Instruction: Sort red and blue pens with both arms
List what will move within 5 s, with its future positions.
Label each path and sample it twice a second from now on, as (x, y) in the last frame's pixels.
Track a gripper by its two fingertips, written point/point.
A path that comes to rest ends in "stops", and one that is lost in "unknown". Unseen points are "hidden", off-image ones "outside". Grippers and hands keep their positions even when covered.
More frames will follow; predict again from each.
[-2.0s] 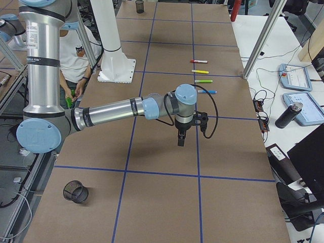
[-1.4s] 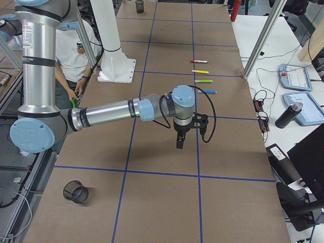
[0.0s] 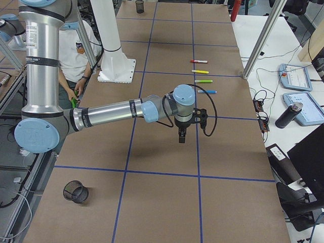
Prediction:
robot's left gripper: outside/(180, 1) outside/(180, 2) (180, 1)/(180, 4) (185, 9)/(185, 12) (190, 25)/(190, 29) (195, 43)/(194, 49) (200, 54)/(200, 61) (203, 57)/(202, 64) (202, 60)/(202, 65) (202, 61)/(202, 65) (202, 63)/(202, 64)

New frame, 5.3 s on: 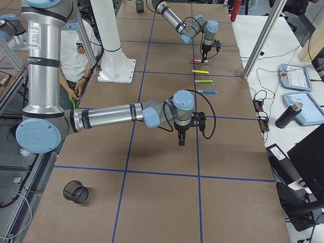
red and white pen: (200, 61) (194, 50) (188, 40) (183, 27) (178, 13) (173, 6) (168, 0) hidden hidden hidden hidden
robot's left gripper: (203, 62)/(202, 63) (201, 59)/(201, 60) (192, 44)/(192, 45) (183, 25)/(183, 26) (179, 13)/(179, 13) (177, 4)/(177, 5) (171, 1)/(171, 1) outside outside outside outside

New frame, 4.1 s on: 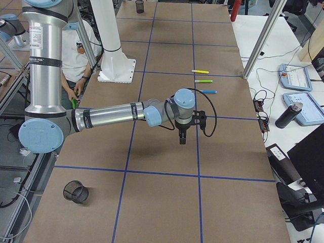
robot's left gripper: outside outside outside outside outside/(142, 1) outside outside outside outside stops
robot's right gripper: (182, 127)/(182, 142) (182, 127)/(182, 142) (182, 127)/(182, 142) (182, 127)/(182, 142) (182, 127)/(182, 142) (182, 127)/(182, 142) (186, 121)/(185, 136) (193, 102)/(192, 114) (196, 87)/(197, 97) (204, 85)/(204, 94) (208, 85)/(208, 93)

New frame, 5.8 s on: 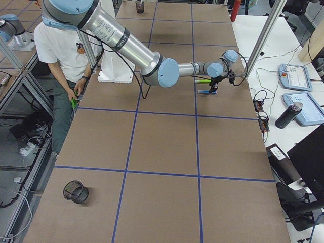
blue pen: (207, 92) (207, 92) (207, 92) (207, 92) (209, 92) (212, 94) (209, 103) (204, 113) (184, 128) (164, 143) (144, 158)
robot's left gripper: (190, 0)/(190, 1) (191, 4)/(192, 6) (192, 5)/(193, 6) (192, 5)/(193, 6) (192, 5)/(193, 6) (194, 8)/(195, 9) (194, 12)/(195, 14) (194, 13)/(195, 14) (194, 14)/(195, 15) (194, 16)/(195, 18) (194, 17)/(195, 18)
robot's right gripper: (210, 86)/(209, 92) (207, 87)/(207, 93) (206, 89)/(206, 94) (206, 91)/(206, 94) (208, 91)/(208, 93) (211, 93)/(211, 95) (210, 102)/(210, 105) (201, 116)/(201, 119) (191, 137)/(191, 140) (165, 151)/(165, 155) (134, 158)/(133, 161)

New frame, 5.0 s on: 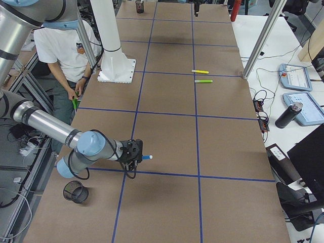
blue pen: (143, 158) (109, 172) (98, 177) (88, 181) (82, 183) (76, 186) (76, 192) (76, 194) hidden hidden hidden
robot's right gripper: (133, 158)/(133, 162) (110, 171)/(109, 175) (99, 179)/(98, 183) (91, 180)/(89, 184) (82, 184)/(80, 187) (79, 185)/(76, 189) (79, 186)/(75, 191) (84, 180)/(71, 198) (108, 196)/(97, 217) (148, 189)/(143, 211) (181, 158)/(183, 176)

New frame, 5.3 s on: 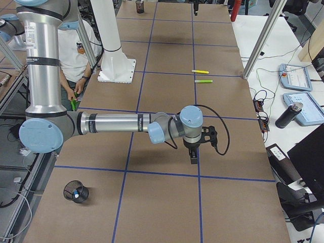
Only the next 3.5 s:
robot's left gripper: (194, 16)/(194, 17) (194, 16)/(194, 19) (193, 14)/(192, 18) (193, 10)/(192, 14) (194, 8)/(193, 13) stops
robot's right gripper: (191, 145)/(193, 162) (192, 137)/(195, 152) (189, 137)/(192, 152) (189, 140)/(192, 155) stops

